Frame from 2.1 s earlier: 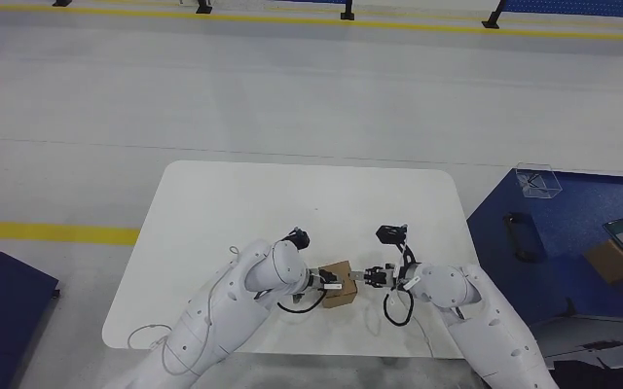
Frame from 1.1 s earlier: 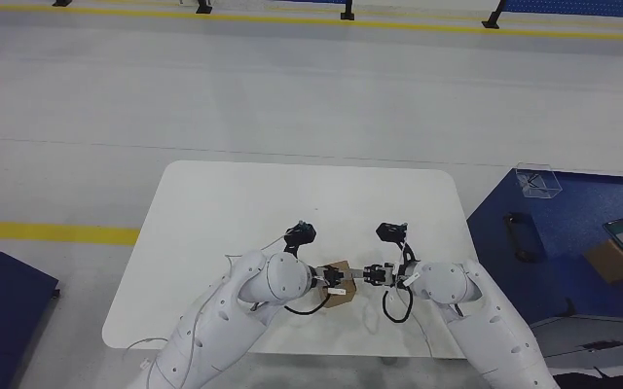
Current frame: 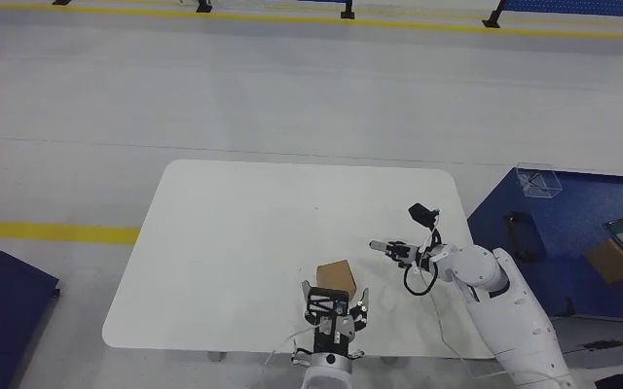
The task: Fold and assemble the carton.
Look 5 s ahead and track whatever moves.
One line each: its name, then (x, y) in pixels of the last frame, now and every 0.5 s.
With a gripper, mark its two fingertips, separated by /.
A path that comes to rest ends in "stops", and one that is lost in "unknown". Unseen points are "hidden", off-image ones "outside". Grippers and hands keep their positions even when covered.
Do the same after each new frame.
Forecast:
brown cardboard carton: (338, 285) (338, 285) (338, 285) (338, 282) (339, 275) (341, 266) (334, 263) (317, 265) stops
robot's left gripper: (306, 282)/(371, 291) (316, 301)/(376, 312) (316, 289)/(370, 295) (312, 286)/(365, 286) (320, 280)/(350, 279) (333, 267)/(362, 261) (319, 270)/(342, 261) (300, 283)/(340, 266) (243, 282)/(291, 261) (242, 264)/(296, 247) (238, 272)/(290, 255)
robot's right gripper: (369, 244)/(400, 258) (369, 244)/(400, 258) (369, 244)/(400, 258) (369, 244)/(400, 258) (369, 244)/(400, 258) (369, 244)/(400, 258) (369, 244)/(400, 258) (369, 244)/(400, 258) (368, 245)/(399, 258) (346, 245)/(382, 256) (335, 251)/(372, 259)

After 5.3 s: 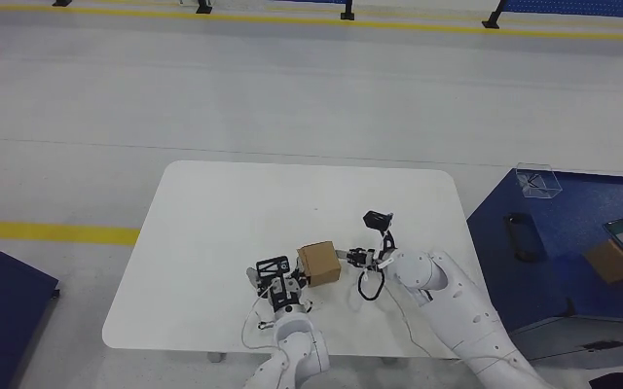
robot's left gripper: (249, 271)/(302, 258) (255, 272)/(307, 260) (278, 267)/(339, 261) (332, 244)/(354, 246) (323, 243)/(324, 243) (325, 248)/(326, 248) (326, 249)/(327, 250) (327, 251)/(327, 251) (328, 250)/(328, 250) (331, 243)/(332, 243) (287, 248)/(289, 248)
robot's right gripper: (333, 253)/(370, 260) (330, 256)/(367, 262) (350, 249)/(383, 263) (352, 256)/(383, 270) stops

